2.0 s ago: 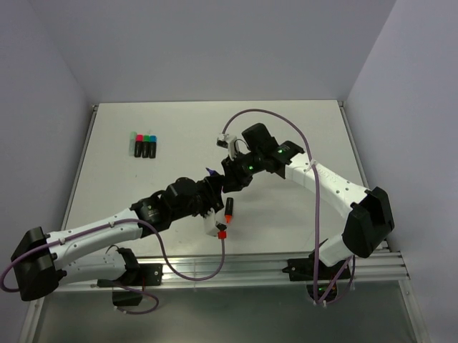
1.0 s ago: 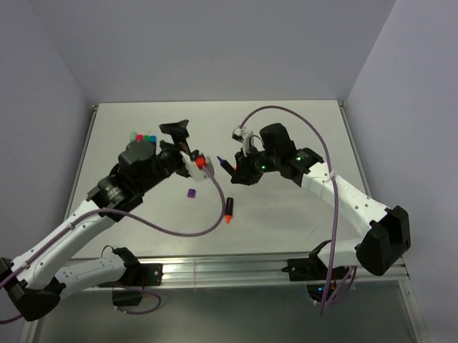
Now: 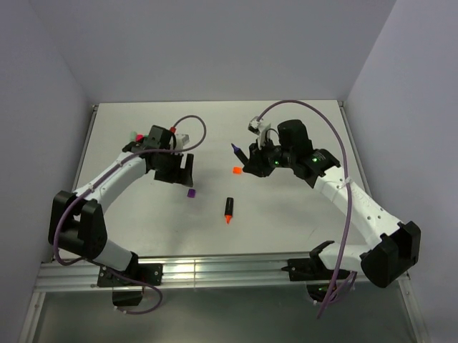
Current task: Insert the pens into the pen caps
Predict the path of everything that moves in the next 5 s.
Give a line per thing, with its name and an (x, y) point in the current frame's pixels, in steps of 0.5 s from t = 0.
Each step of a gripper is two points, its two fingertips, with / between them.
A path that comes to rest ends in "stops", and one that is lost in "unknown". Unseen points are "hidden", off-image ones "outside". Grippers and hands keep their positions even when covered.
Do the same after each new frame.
black highlighter with purple tip: (240, 154) (241, 154) (243, 155) (246, 148) (233, 112) (215, 99) (215, 96) (215, 96) (216, 95) (217, 90) (212, 89)
purple pen cap: (191, 193) (191, 193) (191, 193) (199, 167) (185, 72) (203, 69) (205, 69) (208, 72) (206, 73) (212, 75) (207, 76)
robot's left gripper: (173, 181)/(191, 184) (182, 190)/(197, 192) (187, 192)/(197, 193) (197, 174)/(199, 174) (180, 49)/(184, 49) (203, 67)/(206, 67) (205, 66)/(207, 65) (208, 68)/(209, 67) (205, 72)/(207, 71) (213, 73)/(216, 72) (206, 77)/(211, 77)
robot's right gripper: (243, 169)/(245, 167) (244, 168)/(246, 166) (246, 169)/(248, 167) (249, 163)/(251, 161) (236, 123)/(238, 121) (214, 114)/(216, 111) (214, 112)/(216, 110) (214, 111)/(217, 109) (215, 110)/(218, 108) stops

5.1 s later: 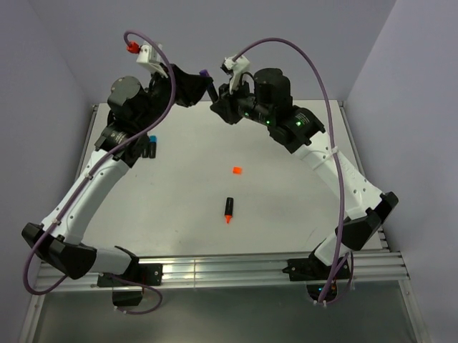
black highlighter with purple tip: (211, 89) (210, 74) (218, 95) (216, 122) (213, 129) (213, 130) (214, 134) (214, 137) (213, 136) (214, 131) (214, 127)
purple pen cap: (205, 76) (205, 59) (212, 83) (209, 113) (205, 119) (205, 119) hidden hidden (206, 127) (207, 121) (207, 116)
robot's left gripper: (204, 78)/(212, 79) (191, 77)/(206, 88) (151, 57)/(177, 82) (178, 68)/(196, 99) (184, 70)/(200, 102) (195, 82)/(206, 108) (205, 109)/(205, 109) (204, 112)/(204, 112) (189, 88)/(196, 98) (156, 69)/(165, 79) (180, 98)/(178, 105)
robot's right gripper: (211, 106)/(214, 104) (208, 90)/(210, 87) (218, 117)/(219, 113) (216, 142)/(217, 139) (215, 145)/(216, 142) (215, 148)/(217, 145) (215, 149)/(217, 146) (215, 154)/(216, 151) (214, 152)/(215, 149) (218, 147)/(218, 144) (214, 146)/(214, 144)

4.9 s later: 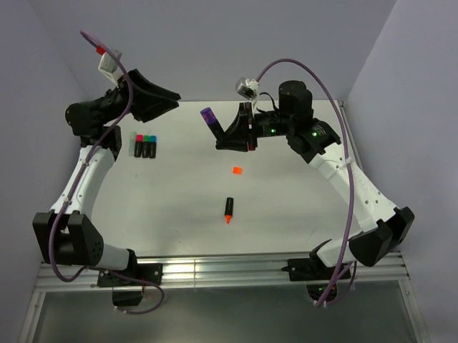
black highlighter with purple tip: (215, 126) (211, 128) (207, 130) (206, 134) (207, 138) (208, 139) (210, 139) (212, 144) (210, 141) (207, 120) (207, 115)
purple pen cap: (208, 116) (205, 118) (201, 120) (200, 124) (201, 128) (201, 130) (205, 129) (206, 134) (203, 129) (203, 109) (202, 103)
robot's left gripper: (178, 95)/(177, 101) (192, 104)/(189, 111) (203, 109)/(201, 113) (204, 110)/(203, 112) (204, 117)/(203, 118) (204, 118)/(203, 120) (208, 118)/(207, 119) (212, 127)/(211, 129) (211, 126)/(210, 128) (198, 114)/(195, 121) (199, 113)/(198, 120)
robot's right gripper: (215, 146)/(215, 143) (210, 149)/(210, 146) (208, 150)/(208, 148) (207, 152)/(207, 150) (208, 158)/(208, 155) (209, 159)/(209, 156) (211, 157)/(212, 155) (213, 163)/(213, 161) (212, 161)/(212, 159) (208, 140)/(208, 138) (204, 135)/(204, 133)

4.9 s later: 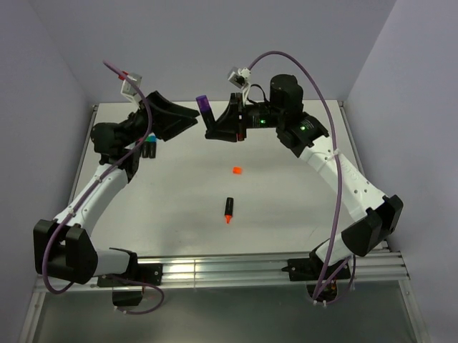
black highlighter with purple tip: (207, 115) (205, 114) (201, 111) (183, 133) (172, 141) (166, 148) (163, 147) (160, 147) stops
purple pen cap: (203, 103) (201, 103) (197, 95) (183, 120) (172, 129) (166, 138) (163, 136) stops
robot's left gripper: (198, 112)/(196, 119) (209, 120)/(208, 123) (205, 115)/(205, 115) (184, 139)/(184, 138) (172, 145)/(173, 144) (166, 151)/(166, 151) (163, 149)/(164, 149) (162, 149)/(163, 149) (159, 150)/(162, 149) (157, 150)/(161, 148) (149, 135)/(154, 134)
robot's right gripper: (205, 136)/(205, 133) (201, 136)/(202, 134) (201, 144)/(204, 134) (224, 143)/(231, 133) stops

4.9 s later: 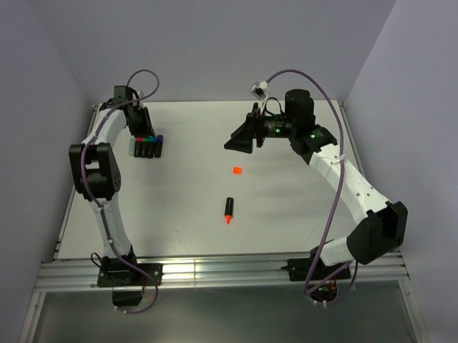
black highlighter with orange tip: (229, 210) (229, 210) (229, 210) hidden hidden hidden hidden (233, 126) (237, 114) (250, 120) (254, 122)
robot's left gripper: (149, 137)/(155, 136) (148, 119)/(158, 122) (203, 178)/(197, 189) (232, 202)/(218, 207) (234, 209)/(220, 212) (231, 211)/(225, 212) (262, 168)/(260, 174) (231, 120)/(236, 121) (233, 114)/(238, 111) (246, 121)/(251, 119) (252, 121)/(256, 118)
robot's right gripper: (224, 145)/(231, 136) (236, 151)/(247, 141) (268, 159)/(282, 151) (288, 158)/(303, 154) (293, 158)/(307, 156) (293, 159)/(307, 157) (295, 148)/(310, 145) (286, 138)/(299, 135) (250, 138)/(264, 132) (240, 130)/(254, 126) (246, 130)/(252, 128)

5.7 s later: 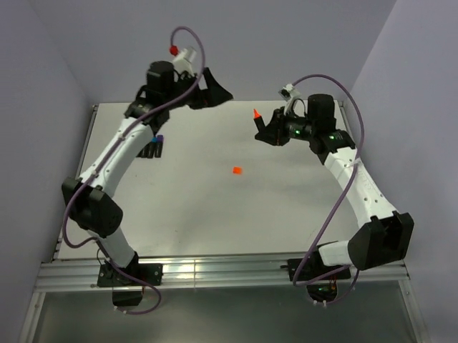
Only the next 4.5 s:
black highlighter with orange tip: (260, 124) (290, 120) (301, 126) (303, 126) (304, 127) (304, 129) (299, 131) (290, 133) (244, 156) (229, 156)
orange pen cap: (237, 170) (237, 170) (237, 170) (238, 171) (238, 172) (238, 173) hidden hidden (194, 144) (203, 141)
robot's left gripper: (215, 99)/(232, 97) (222, 114)/(234, 129) (231, 155)/(228, 173) (235, 161)/(233, 176) (235, 166)/(233, 178) (236, 168)/(234, 176) (238, 172)/(237, 177) (212, 170)/(211, 176) (194, 141)/(191, 145) (203, 139)/(200, 143)
robot's right gripper: (255, 136)/(257, 135) (282, 131)/(284, 131) (295, 137)/(297, 136) (297, 138)/(300, 137) (298, 139)/(301, 138) (298, 141)/(300, 141) (298, 142)/(300, 141) (284, 146)/(286, 145) (241, 171)/(243, 169) (229, 170)/(231, 168)

